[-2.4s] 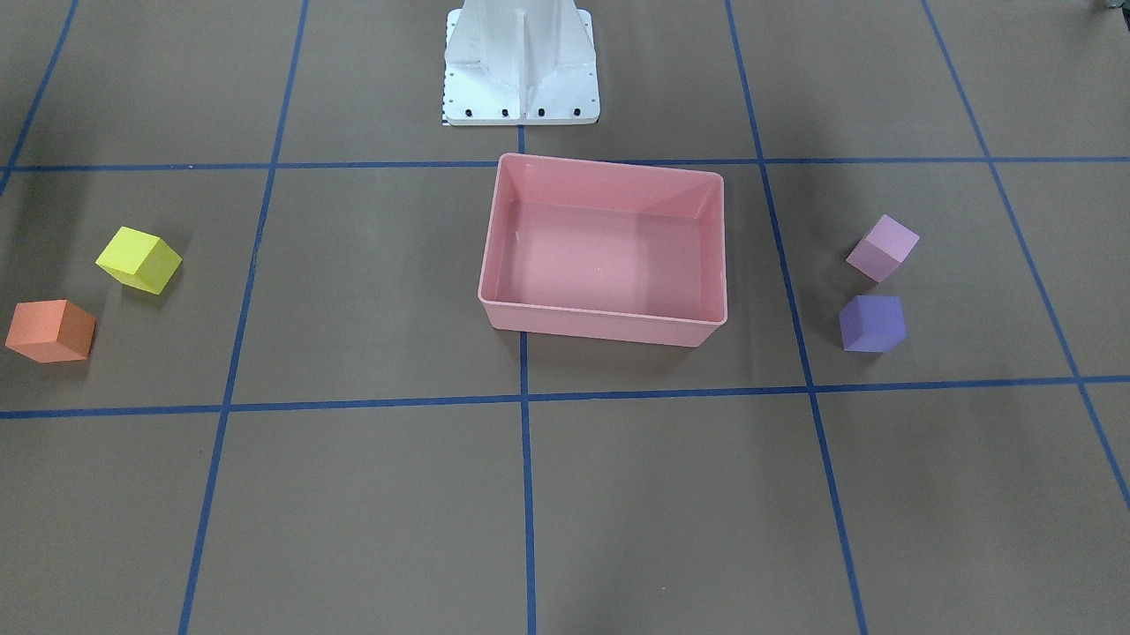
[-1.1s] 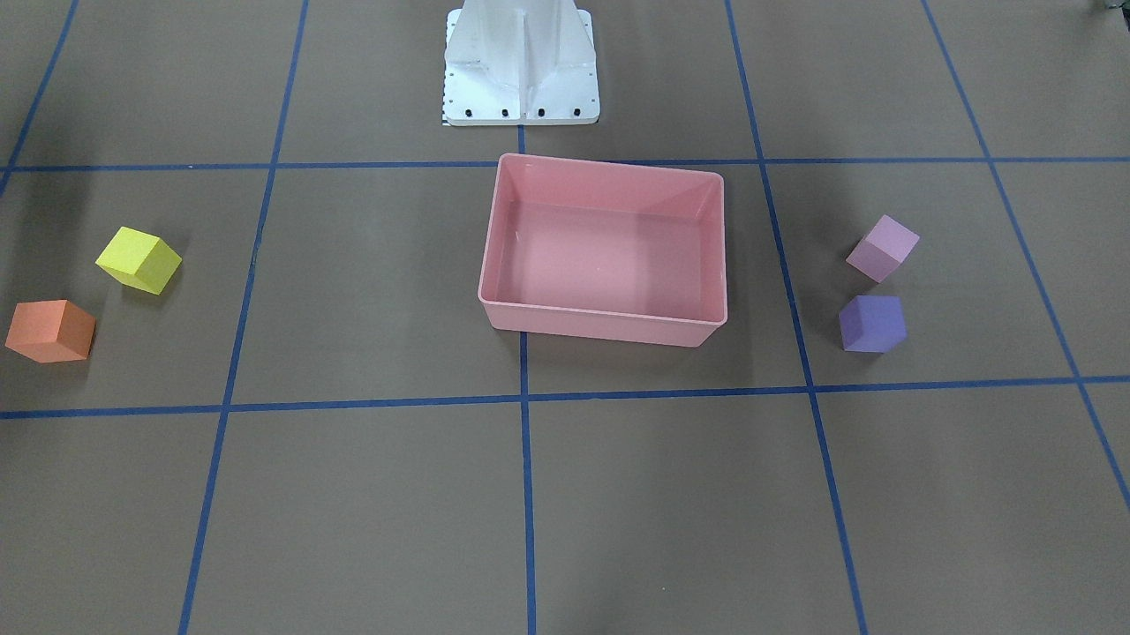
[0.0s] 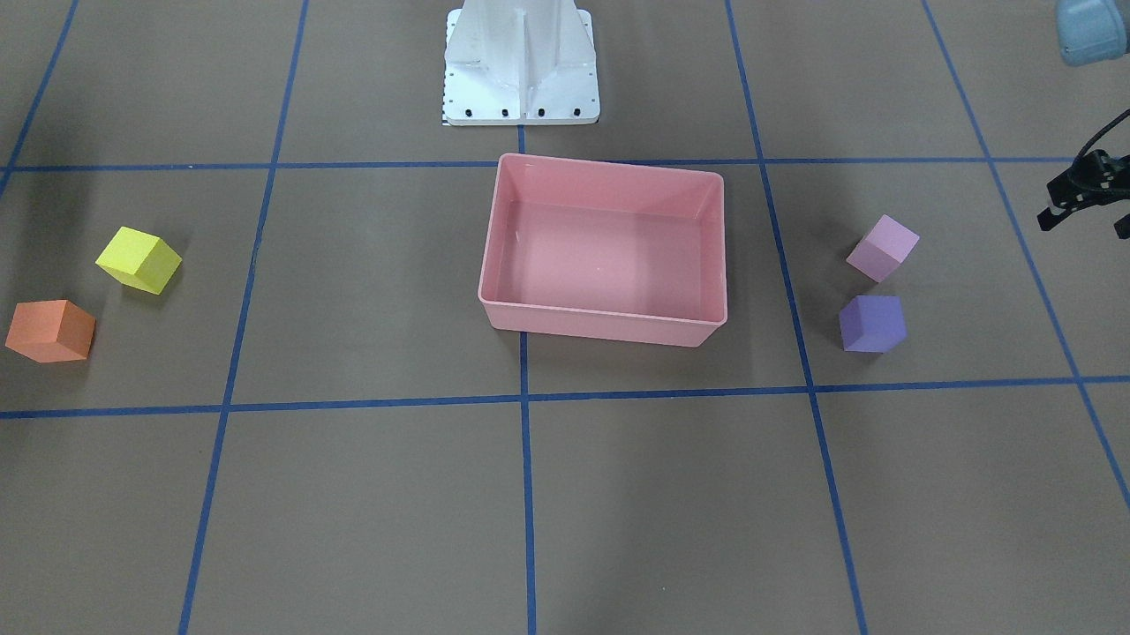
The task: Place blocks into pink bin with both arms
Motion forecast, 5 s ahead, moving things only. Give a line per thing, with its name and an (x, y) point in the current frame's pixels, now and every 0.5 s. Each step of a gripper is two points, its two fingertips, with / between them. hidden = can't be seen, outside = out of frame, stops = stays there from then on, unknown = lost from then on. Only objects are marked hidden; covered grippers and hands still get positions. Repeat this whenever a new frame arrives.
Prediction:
pink block: (883, 247) (883, 247) (883, 247) (883, 247) (883, 247) (883, 247) (883, 247) (883, 247) (883, 247) (886, 239) (899, 218)
robot's left gripper: (1113, 233)/(1042, 225) (1001, 241)/(932, 223) (933, 238)/(871, 215) (916, 238)/(856, 214) (918, 239)/(860, 217) (920, 242)/(863, 221) (922, 247)/(866, 225) (921, 251)/(864, 229) (911, 253)/(866, 235) (906, 239)/(872, 226) (938, 200)/(899, 190)
robot's right gripper: outside outside outside outside outside outside outside outside outside outside (34, 258)/outside

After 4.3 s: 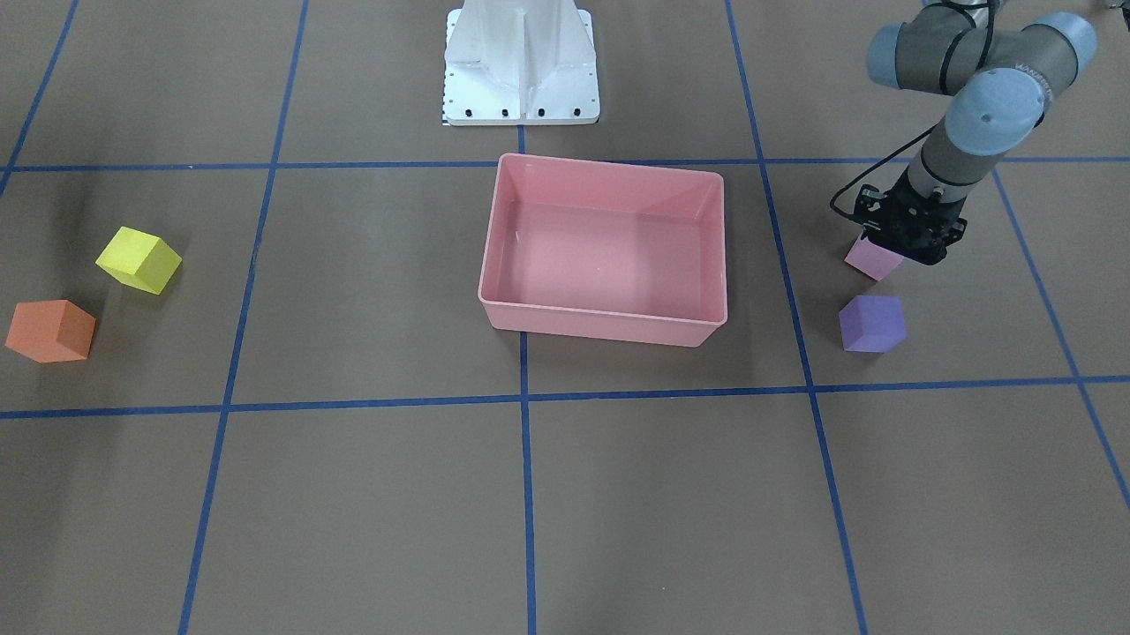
pink block: (881, 247) (894, 227) (907, 206) (890, 189) (806, 178) (773, 173) (761, 170) (750, 168) (712, 164) (674, 161) (635, 178)
robot's left gripper: (905, 249)/(868, 235) (923, 214)/(886, 202) (952, 190)/(911, 181) (926, 185)/(880, 179) (839, 172)/(791, 170) (784, 162)/(736, 160) (779, 162)/(732, 160) (777, 163)/(730, 160) (774, 162)/(727, 159) (728, 151)/(682, 149) (647, 162)/(605, 162)
robot's right gripper: outside (2, 254)/outside (89, 272)/(19, 274) (133, 280)/(68, 268) (147, 272)/(84, 257) (157, 267)/(95, 252) (153, 263)/(92, 247) (167, 260)/(107, 243) (163, 263)/(112, 247) (154, 264)/(118, 253) (147, 258)/(111, 249)

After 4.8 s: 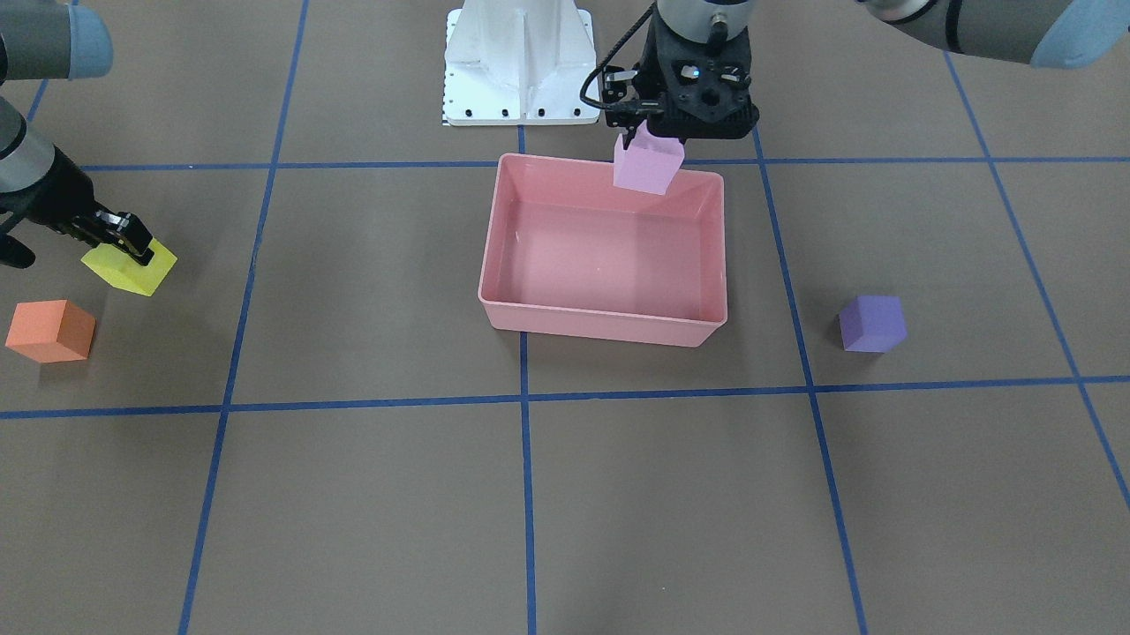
pink block: (648, 159) (609, 219) (571, 280) (573, 292) stops
yellow block: (129, 259) (149, 254) (170, 248) (271, 227) (367, 209) (459, 191) (545, 175) (574, 183) (597, 190) (596, 194) (596, 200)
robot's left gripper: (673, 150)/(629, 150) (610, 197)/(572, 198) (619, 207)/(555, 209) (664, 202)/(593, 200) (803, 220)/(724, 218) (876, 252)/(802, 248) (893, 284)/(824, 282) (900, 307)/(835, 305) (912, 312)/(847, 310) (928, 313)/(864, 311) (928, 312)/(865, 311)
robot's right gripper: (147, 259)/(111, 250) (155, 251)/(120, 245) (183, 243)/(146, 241) (285, 228)/(244, 226) (415, 195)/(375, 192) (515, 178)/(475, 174) (575, 178)/(536, 173) (601, 181)/(564, 175) (614, 189)/(577, 183) (612, 193)/(576, 187) (610, 199)/(573, 192)

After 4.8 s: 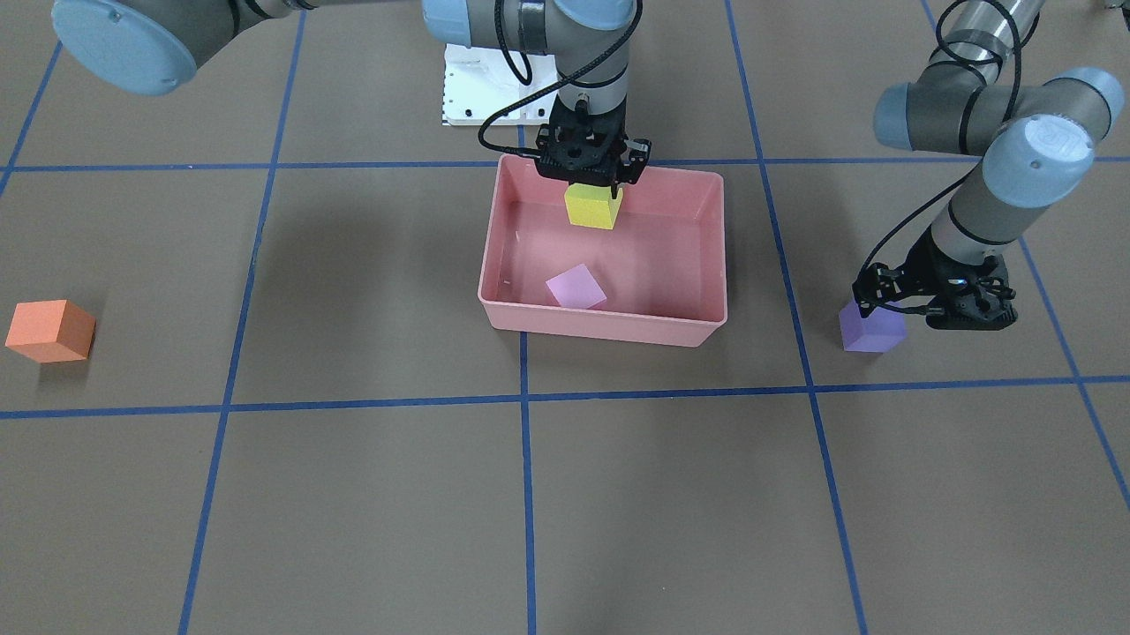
yellow block: (595, 198) (597, 205) (599, 212) (605, 218) (614, 222) (622, 227) stops
purple block: (872, 323) (872, 323) (872, 323) (872, 322) (871, 320) (871, 318) (860, 289) (848, 257) (813, 231) (751, 212) (689, 193)
robot's left gripper: (929, 312)/(866, 311) (926, 311)/(863, 312) (924, 312)/(861, 313) (921, 314)/(859, 316) (910, 325)/(850, 326) (891, 325)/(852, 325) (895, 299)/(854, 301) (885, 262)/(837, 269) (841, 231)/(790, 237) (752, 206)/(704, 213) (700, 192)/(654, 199)
robot's right gripper: (611, 197)/(574, 190) (608, 201)/(572, 195) (614, 205)/(576, 198) (630, 205)/(570, 193) (633, 206)/(570, 195) (628, 205)/(563, 193) (591, 202)/(522, 187) (391, 266)/(310, 250) (165, 322)/(72, 329) (90, 330)/(1, 345) (60, 312)/outside

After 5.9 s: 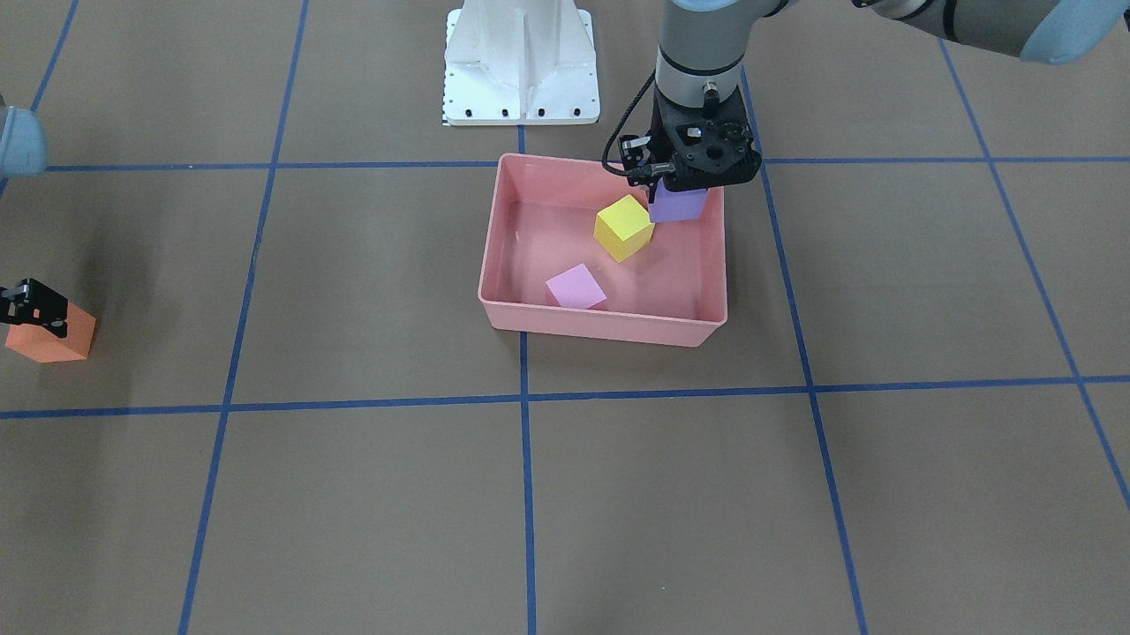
purple block: (678, 190) (677, 190) (677, 190) (676, 192) (668, 231) (660, 269) (657, 284) stops
orange block: (51, 330) (51, 330) (51, 330) (52, 330) (60, 328) (69, 325) (127, 309) (215, 284) (347, 253) (465, 227) (499, 238)
robot's left gripper: (700, 194)/(655, 200) (701, 195)/(656, 201) (700, 195)/(656, 201) (696, 194)/(652, 200) (684, 189)/(641, 195) (690, 184)/(623, 192) (690, 184)/(622, 191) (725, 195)/(655, 199) (830, 213)/(756, 212) (935, 226)/(858, 218) (979, 229)/(902, 218)
robot's right gripper: (61, 331)/outside (78, 330)/(3, 343) (77, 329)/(4, 341) (78, 325)/(5, 336) (79, 325)/(12, 336) (79, 328)/(34, 336) (120, 311)/(71, 319) (236, 284)/(186, 288) (388, 244)/(340, 245) (487, 223)/(445, 225) (533, 203)/(493, 205)

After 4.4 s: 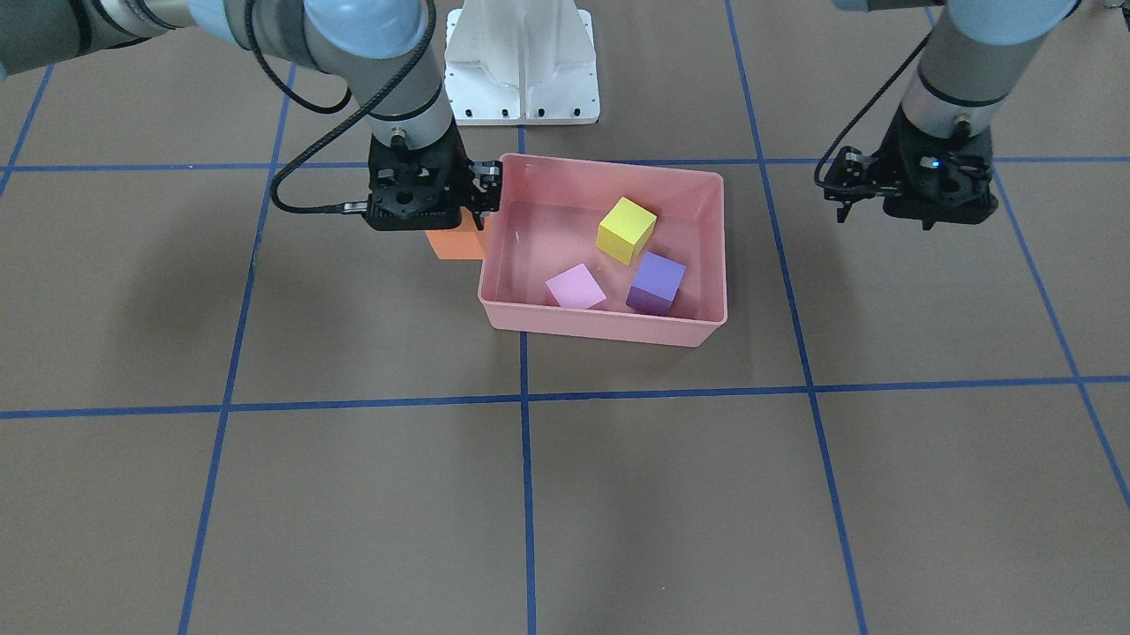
orange block: (461, 226) (494, 237) (528, 247) (560, 258) stops
robot's left gripper: (921, 225)/(843, 218) (978, 229)/(900, 218) (984, 230)/(907, 219) (986, 230)/(909, 219) (1019, 231)/(938, 221) outside/(1081, 229) outside outside outside outside outside
robot's right gripper: (478, 227)/(435, 228) (529, 205)/(489, 207) (549, 195)/(509, 196) (572, 190)/(507, 190) (549, 200)/(479, 201) (325, 257)/(240, 263) (55, 287)/outside outside outside outside outside

